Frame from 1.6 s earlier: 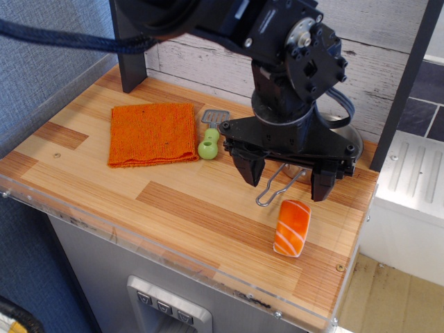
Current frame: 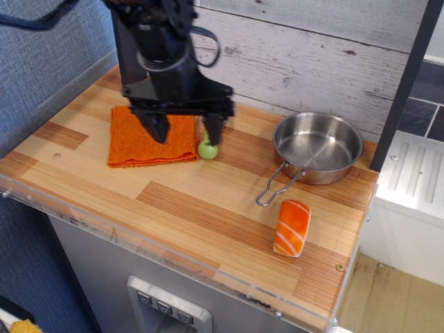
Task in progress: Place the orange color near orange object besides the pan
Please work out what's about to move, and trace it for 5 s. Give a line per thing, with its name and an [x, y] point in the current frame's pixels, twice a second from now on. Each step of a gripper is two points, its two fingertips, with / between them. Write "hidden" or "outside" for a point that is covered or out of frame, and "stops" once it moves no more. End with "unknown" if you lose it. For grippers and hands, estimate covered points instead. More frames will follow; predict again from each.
orange cloth: [153, 135] [153, 135] [153, 135] [155, 134] [165, 138] [182, 151] [208, 170] [232, 192] [234, 217] stops
green-handled toy spatula: [212, 134] [212, 134] [212, 134] [212, 134] [218, 135] [232, 140] [256, 152] [281, 168] [293, 178] stops
steel pan: [316, 151] [316, 151] [316, 151] [316, 151] [316, 151] [316, 151] [320, 151] [328, 152] stops
orange salmon sushi toy: [292, 228] [292, 228] [292, 228] [292, 228] [292, 228] [292, 228] [293, 229] [299, 231] [314, 241] stops
black robot gripper: [161, 143]/[214, 145] [141, 129]/[191, 129] [132, 129]/[179, 129] [139, 147]/[184, 147] [149, 151]/[194, 150] [165, 164]/[213, 164] [190, 185]/[241, 188] [213, 208]/[267, 214] [215, 232]/[271, 241] [196, 199]/[258, 201] [196, 178]/[260, 178]

